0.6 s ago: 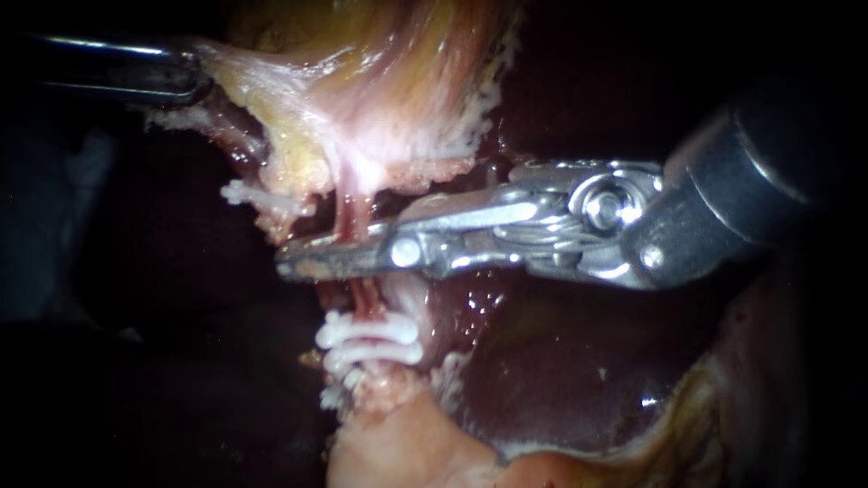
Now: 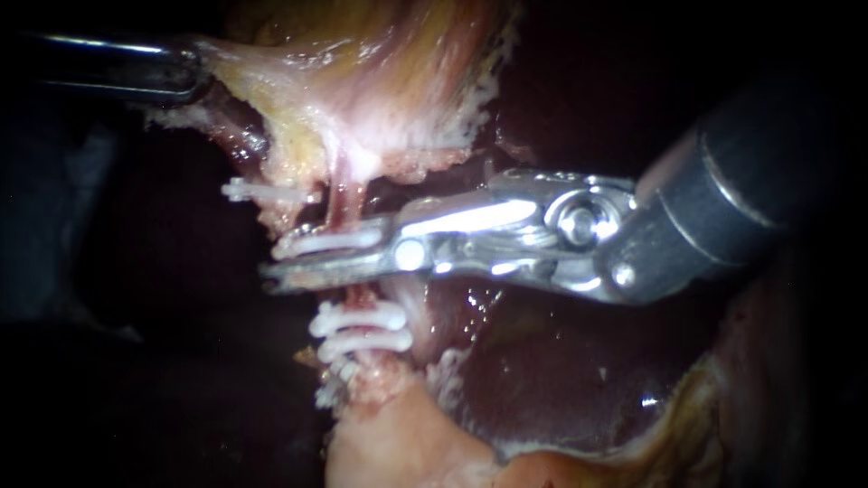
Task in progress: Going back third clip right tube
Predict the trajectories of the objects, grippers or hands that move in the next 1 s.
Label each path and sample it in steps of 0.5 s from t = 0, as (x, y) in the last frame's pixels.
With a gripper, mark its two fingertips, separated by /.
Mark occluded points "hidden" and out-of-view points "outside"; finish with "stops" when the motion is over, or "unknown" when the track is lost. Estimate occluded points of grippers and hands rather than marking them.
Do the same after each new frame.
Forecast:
white surgical clip: (328, 244) (350, 226) (351, 221)
right gripper: (277, 248)/(264, 281) (313, 228)/(311, 275) (439, 224)/(434, 304)

